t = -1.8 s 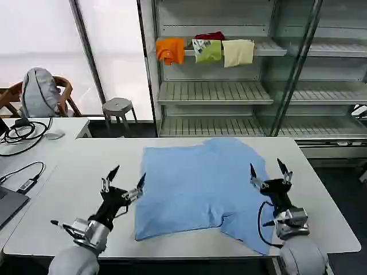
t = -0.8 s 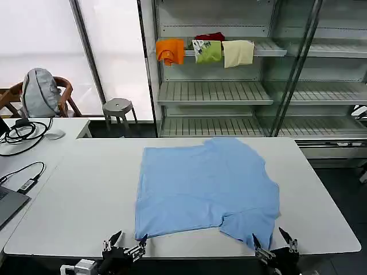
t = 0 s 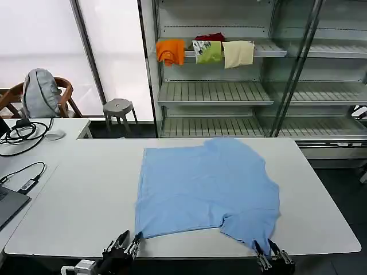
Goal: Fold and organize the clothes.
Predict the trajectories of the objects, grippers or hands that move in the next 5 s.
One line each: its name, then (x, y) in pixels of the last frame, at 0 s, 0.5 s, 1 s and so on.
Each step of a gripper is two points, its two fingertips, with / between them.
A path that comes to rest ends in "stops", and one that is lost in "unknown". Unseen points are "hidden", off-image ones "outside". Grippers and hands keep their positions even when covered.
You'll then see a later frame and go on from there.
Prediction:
light blue T-shirt: (208, 192) (208, 192) (210, 184) (208, 177) (207, 173) stops
robot's left gripper: (134, 235)/(134, 235) (139, 230)/(139, 230) (140, 197)/(141, 198) (142, 183)/(142, 183) (141, 174)/(141, 175) (142, 172)/(143, 172) (143, 172)/(143, 172) (134, 172)/(151, 174) (131, 170)/(148, 172) (130, 176)/(148, 178) (143, 190)/(143, 190)
robot's right gripper: (261, 243)/(261, 243) (261, 224)/(261, 224) (259, 193)/(259, 193) (255, 176)/(255, 176) (252, 172)/(252, 172) (252, 166)/(252, 166) (250, 166)/(250, 166) (242, 166)/(255, 164) (244, 164)/(262, 161) (257, 171)/(276, 169) (276, 187)/(276, 187)

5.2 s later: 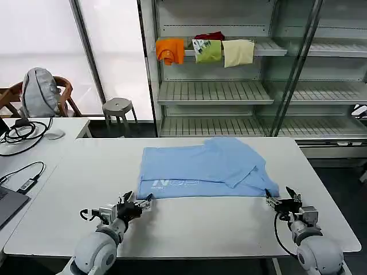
light blue T-shirt: (206, 171) (206, 171) (206, 172) (206, 178) (205, 192) (199, 201) (197, 203) stops
robot's left gripper: (142, 191)/(142, 191) (141, 194)/(141, 194) (141, 195)/(142, 195) (139, 203)/(140, 203) (130, 217)/(130, 217) (120, 227)/(120, 227) (106, 230)/(127, 235) (100, 214)/(122, 218) (107, 187)/(128, 192) (114, 169)/(132, 174) (120, 165)/(137, 168)
robot's right gripper: (275, 189)/(275, 189) (271, 190)/(271, 190) (270, 193)/(270, 193) (275, 208)/(275, 208) (284, 224)/(284, 224) (282, 232)/(282, 232) (274, 234)/(283, 232) (269, 222)/(292, 217) (253, 186)/(275, 182) (228, 154)/(246, 151) (216, 147)/(232, 144)

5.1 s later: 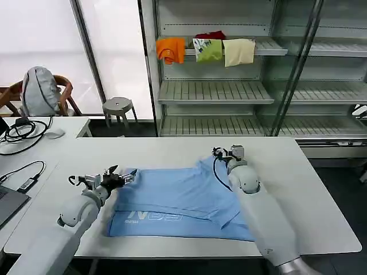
light blue T-shirt: (195, 203) (195, 203) (195, 203) (195, 203) (195, 203) (195, 203) (194, 205) (193, 208) (192, 209) stops
robot's left gripper: (120, 165)/(136, 168) (120, 165)/(136, 168) (126, 167)/(127, 167) (128, 168)/(128, 168) (129, 168)/(129, 168) (126, 164)/(126, 164) (126, 171)/(126, 171) (123, 181)/(123, 181) (124, 189)/(125, 189) stops
robot's right gripper: (215, 148)/(232, 145) (214, 151)/(230, 149) (220, 151)/(220, 151) (220, 150)/(220, 150) (220, 148)/(220, 148) (223, 148)/(223, 148) (231, 157)/(231, 157) (237, 170)/(237, 170) (242, 176)/(242, 176) (243, 178)/(243, 178) (245, 180)/(245, 180)

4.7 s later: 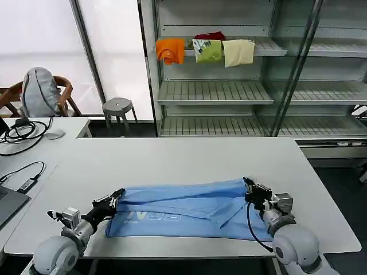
robot's left gripper: (123, 189)/(123, 189) (123, 188)/(124, 188) (123, 189)/(123, 189) (122, 190)/(123, 191) (124, 192)/(124, 192) (119, 191)/(130, 194) (113, 189)/(131, 194) (110, 191)/(129, 193) (108, 197)/(128, 195) (121, 202)/(121, 202) (125, 205)/(125, 205)
robot's right gripper: (245, 177)/(245, 177) (245, 182)/(245, 182) (246, 185)/(246, 185) (245, 187)/(245, 187) (244, 191)/(244, 191) (245, 192)/(245, 192) (239, 193)/(259, 191) (248, 184)/(269, 181) (248, 182)/(269, 180) (250, 183)/(272, 180) (251, 184)/(272, 181)

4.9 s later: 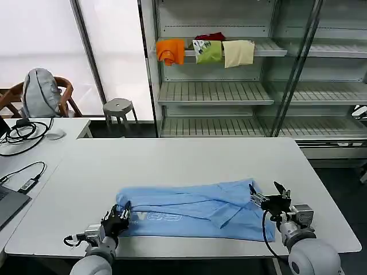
light blue T-shirt: (193, 211) (177, 210) (155, 208) (142, 205) (154, 206) (162, 206) (164, 206) stops
robot's left gripper: (124, 204)/(124, 204) (124, 202)/(124, 202) (86, 194)/(86, 194) (77, 177)/(78, 177) (116, 181)/(116, 181) (147, 182)/(147, 182) (163, 180)/(163, 180) (174, 181)/(174, 181) (178, 180)/(178, 180) (182, 182)/(182, 182) (175, 181)/(195, 181)
robot's right gripper: (251, 184)/(272, 181) (252, 183)/(273, 180) (250, 179)/(271, 177) (253, 179)/(274, 177) (261, 180)/(283, 178) (270, 181)/(293, 179) (270, 180)/(294, 179) (271, 181)/(294, 179) (272, 180)/(296, 179) stops

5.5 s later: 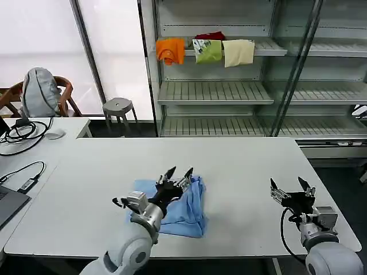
light blue T-shirt: (167, 207) (167, 207) (167, 207) (167, 207) (165, 206) (146, 206) (102, 204) (69, 197) (105, 204) (152, 208) (173, 205)
robot's left gripper: (177, 171)/(196, 172) (139, 168)/(159, 169) (126, 186)/(146, 185) (124, 193)/(145, 193) (138, 199)/(138, 199) (138, 202)/(138, 202) (106, 193)/(107, 193) (44, 166)/(45, 166) (114, 183)/(114, 183) (177, 187)/(178, 187) (196, 180)/(216, 186)
robot's right gripper: (273, 178)/(297, 177) (271, 175)/(294, 173) (269, 173)/(292, 171) (269, 175)/(292, 173) (269, 175)/(292, 173) (267, 176)/(291, 174) (263, 173)/(286, 171) (261, 171)/(284, 168) (269, 175)/(292, 172) (273, 172)/(297, 169) (282, 161)/(307, 158)

